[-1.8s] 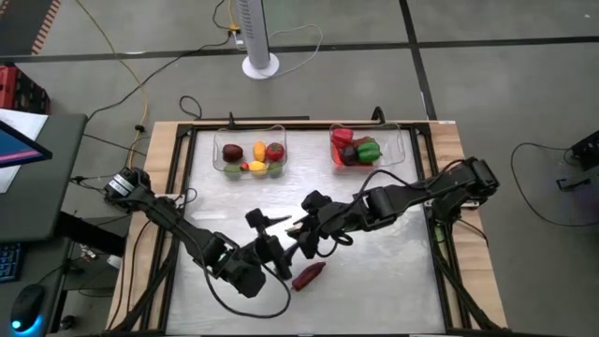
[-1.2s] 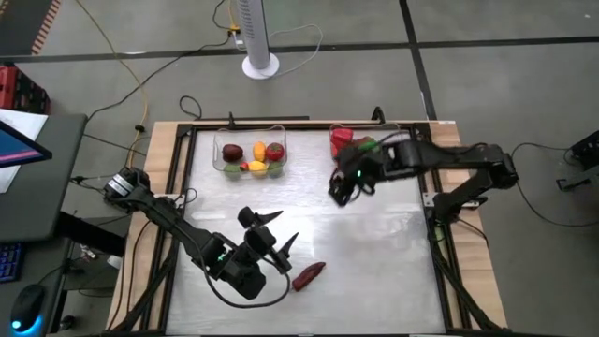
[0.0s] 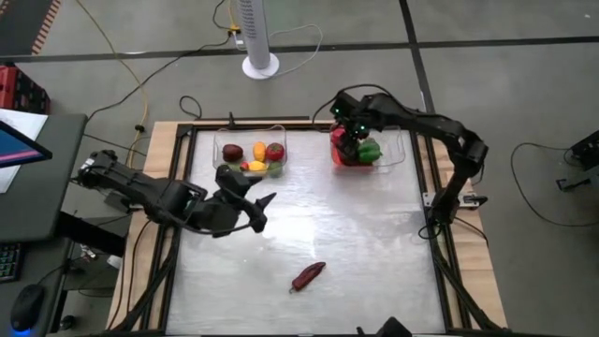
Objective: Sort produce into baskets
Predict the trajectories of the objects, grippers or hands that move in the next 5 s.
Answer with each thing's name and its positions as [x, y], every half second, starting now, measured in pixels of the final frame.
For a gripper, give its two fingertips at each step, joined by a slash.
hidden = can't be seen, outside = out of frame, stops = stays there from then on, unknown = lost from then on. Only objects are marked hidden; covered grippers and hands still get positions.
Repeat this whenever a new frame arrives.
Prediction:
dark red chili pepper: [308, 276] [308, 276] [308, 276] [308, 276] [308, 276] [308, 276] [310, 275] [320, 269] [329, 263] [346, 214] [376, 147]
robot's left gripper: [263, 178]/[275, 192] [282, 180]/[285, 196] [271, 188]/[266, 207] [258, 187]/[255, 205] [258, 191]/[255, 209] [258, 190]/[255, 208] [257, 191]/[253, 209] [255, 192]/[252, 210] [254, 186]/[252, 204] [243, 158]/[242, 177] [229, 164]/[229, 178]
robot's right gripper: [347, 142]/[357, 132] [332, 151]/[338, 140] [305, 238]/[305, 222] [296, 287]/[294, 271] [284, 283]/[283, 267] [290, 282]/[288, 262] [298, 286]/[292, 267] [304, 282]/[299, 265] [306, 278]/[304, 268] [334, 221]/[333, 212] [361, 145]/[366, 138]

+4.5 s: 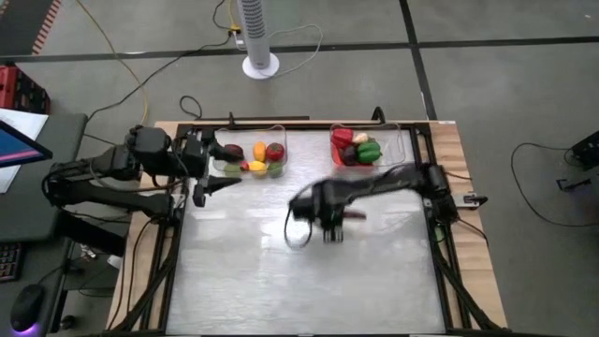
dark red chili pepper: [346, 214] [376, 147] [390, 132] [386, 146] [385, 152] stops
robot's left gripper: [243, 158]/[242, 177] [229, 164]/[229, 178] [215, 167]/[217, 176] [207, 160]/[209, 170] [211, 171]/[214, 180] [216, 174]/[218, 183] [217, 176]/[220, 185] [219, 179]/[221, 187] [216, 186]/[220, 193] [213, 186]/[219, 192] [211, 181]/[218, 187]
robot's right gripper: [334, 221]/[333, 212] [361, 145]/[366, 138] [379, 127]/[387, 119] [367, 118]/[379, 110] [364, 143]/[375, 137] [376, 165]/[379, 164] [373, 177]/[374, 177] [379, 161]/[379, 161] [382, 151]/[382, 151] [375, 165]/[376, 165] [376, 170]/[377, 170]

